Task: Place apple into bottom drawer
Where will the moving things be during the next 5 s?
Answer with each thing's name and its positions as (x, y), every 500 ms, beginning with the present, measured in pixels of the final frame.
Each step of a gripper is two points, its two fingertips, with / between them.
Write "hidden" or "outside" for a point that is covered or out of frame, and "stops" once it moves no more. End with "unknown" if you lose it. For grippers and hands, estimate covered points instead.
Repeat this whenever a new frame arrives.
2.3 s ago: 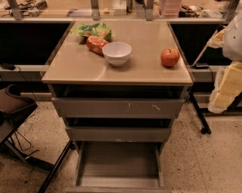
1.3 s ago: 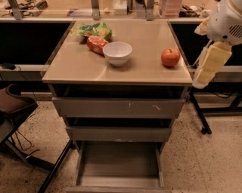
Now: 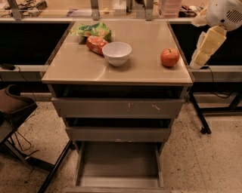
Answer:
robot gripper: (194, 66)/(193, 23) (184, 60)/(184, 26) (174, 45)/(181, 17) (174, 52)/(182, 25) (175, 59)/(184, 33) (175, 63)/(185, 38) (171, 65)/(180, 40) (165, 67)/(171, 47) (164, 67)/(169, 50) (163, 65)/(167, 53) (163, 64)/(166, 54)

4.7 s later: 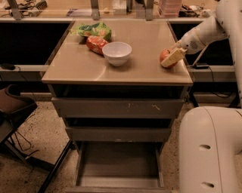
red apple: (169, 59) (172, 58) (192, 48) (203, 43) (185, 55) (167, 67) (160, 71) (163, 71) (171, 72) (181, 81) (176, 93)
robot gripper: (163, 64)/(166, 54) (167, 64)/(170, 53) (185, 55)/(190, 41) (194, 50)/(200, 35) (177, 62)/(182, 47) (160, 74)/(164, 60) (154, 78)/(158, 64) (156, 80)/(160, 64) (164, 82)/(168, 63) (173, 92)/(178, 70) (168, 105)/(173, 83)

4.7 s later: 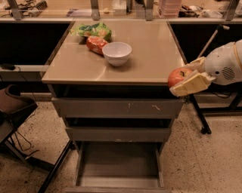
red apple: (181, 81) (173, 100) (169, 132) (168, 141) (159, 150) (151, 154) (150, 154) (148, 156) (144, 158) (144, 158) (145, 159)
robot gripper: (172, 92)/(178, 70) (165, 111)/(170, 89) (161, 145)/(165, 122) (160, 154)/(164, 130) (152, 161)/(155, 139) (144, 165)/(148, 145) (143, 164)/(147, 145) (141, 166)/(145, 148) (137, 167)/(142, 150) (137, 167)/(142, 150) (140, 167)/(144, 152)

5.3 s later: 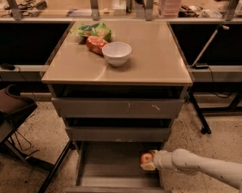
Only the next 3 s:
red apple: (147, 159) (149, 163) (150, 164) (145, 170) (140, 177) stops
robot gripper: (142, 166)/(146, 153) (144, 169)/(149, 156) (144, 169)/(149, 157) (140, 177)/(144, 164) (135, 184)/(139, 171) stops

